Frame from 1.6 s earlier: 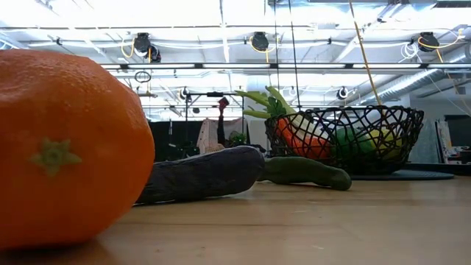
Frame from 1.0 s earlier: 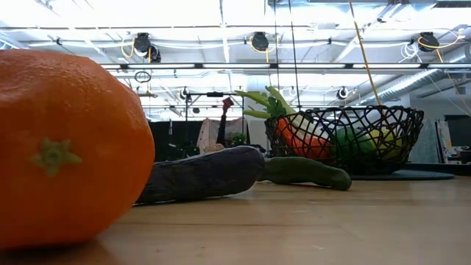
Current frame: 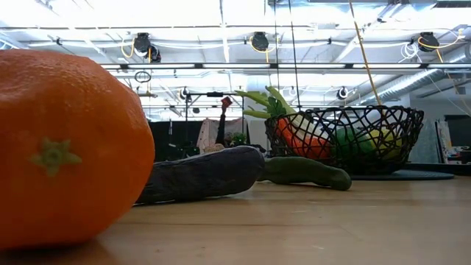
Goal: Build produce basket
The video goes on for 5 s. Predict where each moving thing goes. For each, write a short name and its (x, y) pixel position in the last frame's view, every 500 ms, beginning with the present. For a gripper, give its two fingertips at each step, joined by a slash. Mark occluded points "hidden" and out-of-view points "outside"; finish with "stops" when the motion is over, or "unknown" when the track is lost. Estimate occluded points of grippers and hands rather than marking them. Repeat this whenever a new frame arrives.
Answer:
red tomato: hidden hidden hidden hidden (328, 76) (341, 122) (339, 134) stops
robot's left gripper: outside outside outside outside outside (150, 8)/outside (165, 12)/(172, 1) (143, 16)/outside outside outside (187, 37)/outside
robot's right gripper: outside outside outside outside/(294, 7) (329, 69)/(348, 80) (337, 116)/(357, 128) (329, 104)/(351, 121) outside/(311, 30) outside outside outside

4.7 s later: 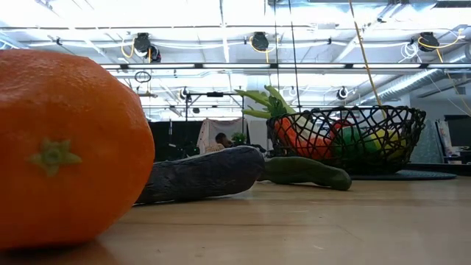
purple eggplant: (191, 176) (195, 173) (199, 171) (203, 169) (216, 35) hidden hidden hidden hidden hidden hidden
robot's left gripper: outside (191, 78)/(196, 40) (187, 162)/(194, 158) (199, 178)/(203, 178) (229, 48)/(237, 34) outside outside outside outside outside outside

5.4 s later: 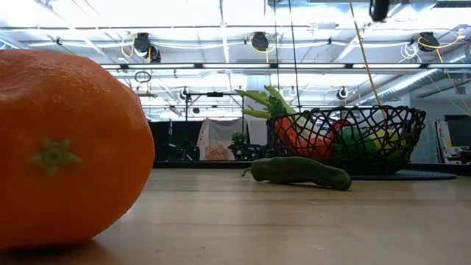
purple eggplant: hidden hidden hidden hidden hidden hidden (310, 82) (313, 96) (315, 122) (317, 137) (321, 147)
robot's right gripper: outside outside outside outside outside (314, 4)/(315, 9) (314, 80)/(317, 83) (316, 96)/(319, 100) (320, 104)/(326, 112) (311, 72)/(318, 89) (309, 23)/(311, 46)

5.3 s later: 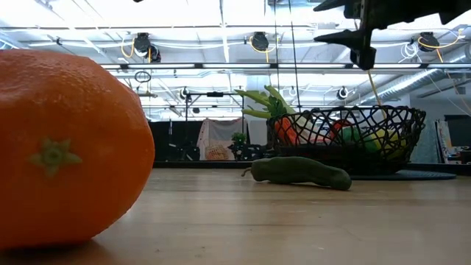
orange: (54, 149) (54, 149) (54, 149) (54, 149) (62, 149) (107, 103) (175, 10) hidden hidden hidden hidden
robot's left gripper: outside outside outside (125, 65)/outside (133, 138)/outside (143, 149)/outside (202, 14)/outside outside outside outside outside
robot's right gripper: (314, 11)/(315, 37) outside/(325, 26) outside/(345, 11) outside outside outside outside outside/(319, 14) outside/(315, 13) outside/(315, 16) (308, 7)/(311, 31)

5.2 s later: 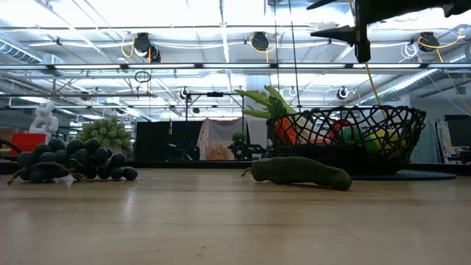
orange: hidden hidden hidden (247, 1) (252, 1) hidden hidden hidden (327, 14) (352, 79) (349, 112)
robot's left gripper: outside outside outside (244, 5)/outside (252, 9)/outside (257, 5)/outside (259, 9)/outside (259, 18)/outside (255, 25)/outside (251, 19)/outside (250, 10)/outside
robot's right gripper: (308, 10)/(311, 33) (307, 10)/(311, 33) outside outside outside outside outside outside outside/(311, 24) (348, 78)/(348, 84) (343, 111)/(346, 113)

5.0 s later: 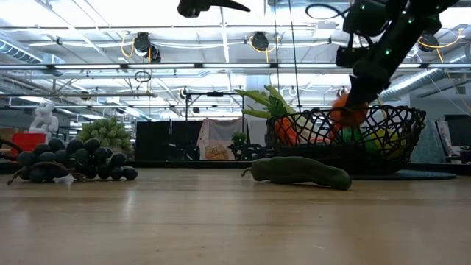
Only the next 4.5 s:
orange: (349, 112) (350, 124) (350, 133) stops
long green pepper: (299, 172) (299, 172) (299, 172) (299, 172) (299, 172) (299, 172) (299, 172) (298, 168) (295, 157) (291, 146)
robot's left gripper: (250, 10)/outside (250, 10)/outside (245, 19)/outside (204, 46)/(226, 5) (175, 49)/(183, 13) (142, 69)/(147, 36) (140, 54)/(145, 13) (143, 52)/(148, 9) stops
robot's right gripper: (343, 111)/(346, 113) (344, 115)/(353, 115) (341, 74)/(355, 99) (323, 15)/(327, 61) (279, 3)/(289, 53) (267, 29)/(283, 77) (283, 103)/(296, 125) (284, 148)/(297, 152) (289, 172)/(299, 173) (279, 143)/(286, 148)

